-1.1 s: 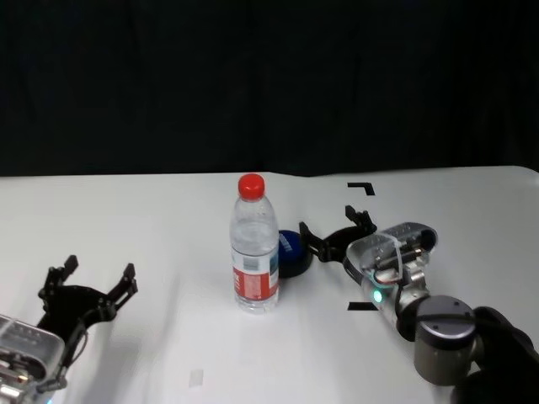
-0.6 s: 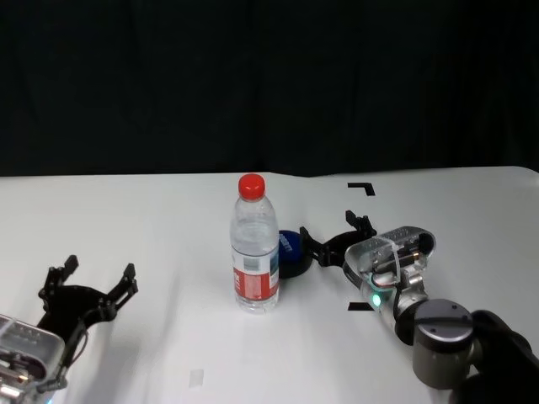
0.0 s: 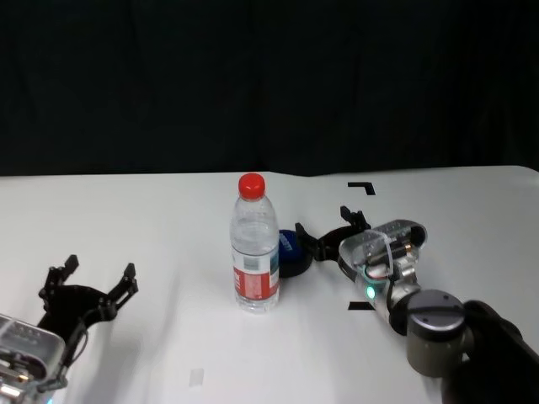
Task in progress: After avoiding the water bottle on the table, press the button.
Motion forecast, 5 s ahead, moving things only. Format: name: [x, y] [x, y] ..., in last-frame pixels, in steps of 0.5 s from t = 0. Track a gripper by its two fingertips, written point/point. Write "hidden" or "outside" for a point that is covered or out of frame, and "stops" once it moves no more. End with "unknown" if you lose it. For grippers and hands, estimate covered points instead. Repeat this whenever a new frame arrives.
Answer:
right gripper: [298, 224]/[344, 207] [294, 215]/[339, 198] [290, 221]/[334, 203] [289, 226]/[333, 206] [289, 232]/[333, 210] [289, 237]/[333, 214] [288, 237]/[332, 213] [294, 226]/[339, 205] [300, 215]/[346, 197] [310, 225]/[358, 209] [319, 237]/[369, 221]

